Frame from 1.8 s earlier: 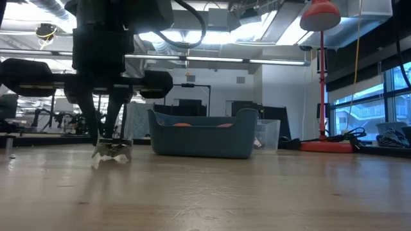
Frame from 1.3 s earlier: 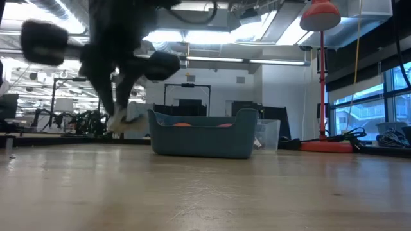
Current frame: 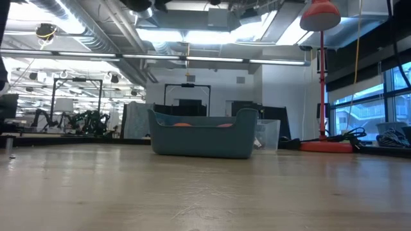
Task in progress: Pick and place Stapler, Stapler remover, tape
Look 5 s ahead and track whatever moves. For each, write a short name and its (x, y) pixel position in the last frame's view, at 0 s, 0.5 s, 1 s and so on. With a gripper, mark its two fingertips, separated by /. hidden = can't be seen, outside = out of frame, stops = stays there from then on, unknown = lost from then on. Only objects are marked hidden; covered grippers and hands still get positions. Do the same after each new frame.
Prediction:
robot's right gripper: outside outside outside outside outside outside outside outside (249, 59)/(250, 60) (239, 110)/(240, 111) (237, 125)/(238, 126)

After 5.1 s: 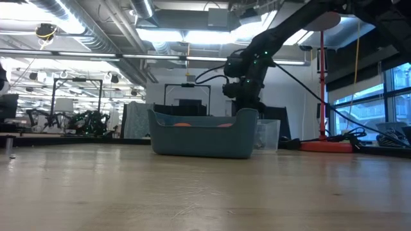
robot's left gripper: outside outside outside outside outside outside outside outside outside (110, 21)/(99, 9) (109, 55)/(95, 47)
robot's right gripper: (237, 126)/(238, 126) (234, 126)/(240, 127) (242, 89)/(251, 92) (281, 37)/(282, 38) (299, 36)/(299, 36) (324, 62)/(323, 62) (326, 51)/(323, 53) (326, 52)/(323, 54) stops

